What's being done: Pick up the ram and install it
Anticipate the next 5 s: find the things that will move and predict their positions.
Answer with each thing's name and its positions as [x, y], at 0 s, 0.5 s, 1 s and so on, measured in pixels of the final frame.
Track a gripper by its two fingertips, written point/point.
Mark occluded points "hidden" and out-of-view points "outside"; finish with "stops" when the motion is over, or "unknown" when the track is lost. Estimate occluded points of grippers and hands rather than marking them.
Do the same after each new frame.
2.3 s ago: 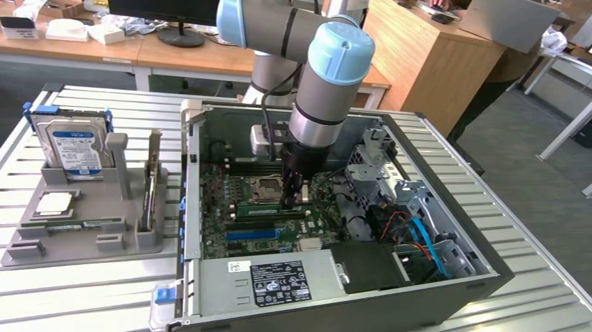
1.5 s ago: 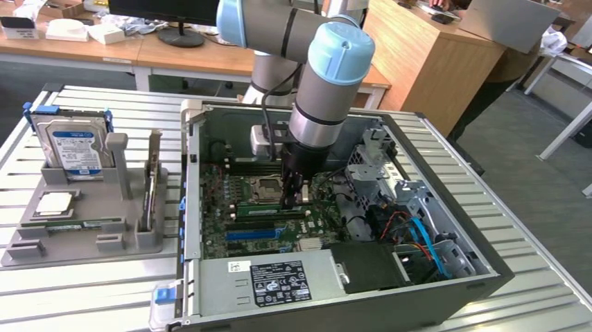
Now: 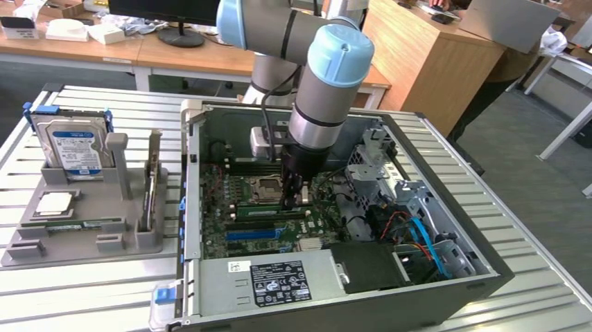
black robot gripper: [287, 210]/[286, 206] [287, 211]/[286, 206] [287, 211]/[286, 207] [287, 211]/[286, 207] [287, 213]/[286, 205] [288, 214]/[286, 204] [288, 212]/[286, 201] [289, 209]/[286, 199] [289, 207]/[287, 196] [290, 204]/[287, 193] [291, 201]/[287, 190]

